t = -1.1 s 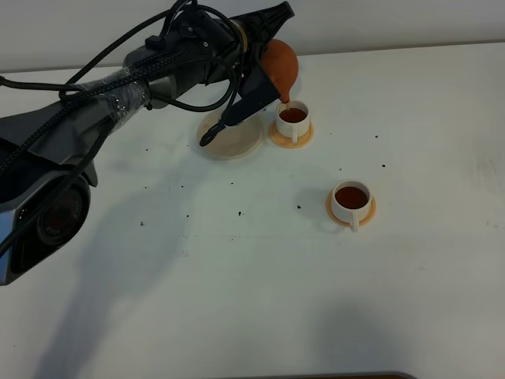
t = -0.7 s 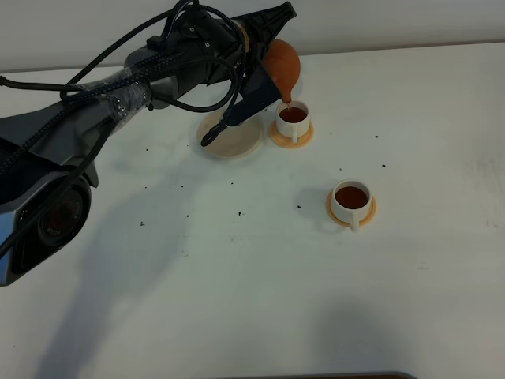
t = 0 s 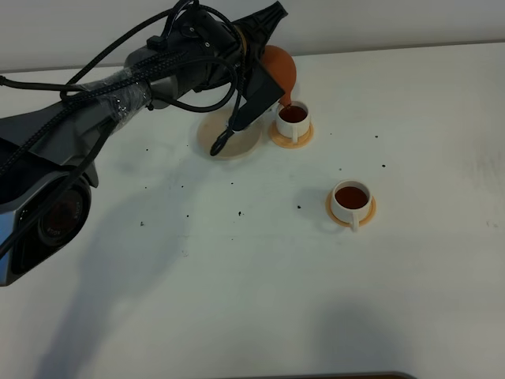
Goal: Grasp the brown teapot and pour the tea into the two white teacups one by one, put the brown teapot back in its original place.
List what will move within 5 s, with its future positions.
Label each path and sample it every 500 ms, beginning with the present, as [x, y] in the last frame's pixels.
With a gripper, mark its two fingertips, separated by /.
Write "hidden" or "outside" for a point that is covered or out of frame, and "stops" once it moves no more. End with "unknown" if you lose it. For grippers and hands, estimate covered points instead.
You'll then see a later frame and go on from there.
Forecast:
brown teapot: [269, 73] [255, 86] [235, 103] [233, 131] [241, 134] [224, 113] [213, 106] [223, 121] [222, 126] [221, 128] [220, 130]
black robot gripper: [251, 51]/[243, 60] [231, 71]/[225, 80] [205, 97]/[204, 107] [199, 136]/[206, 144] [207, 143]/[218, 151] [194, 127]/[206, 133] [188, 124]/[200, 129] [199, 143]/[211, 146] [187, 152]/[204, 157] [161, 150]/[187, 159] [134, 149]/[170, 160]

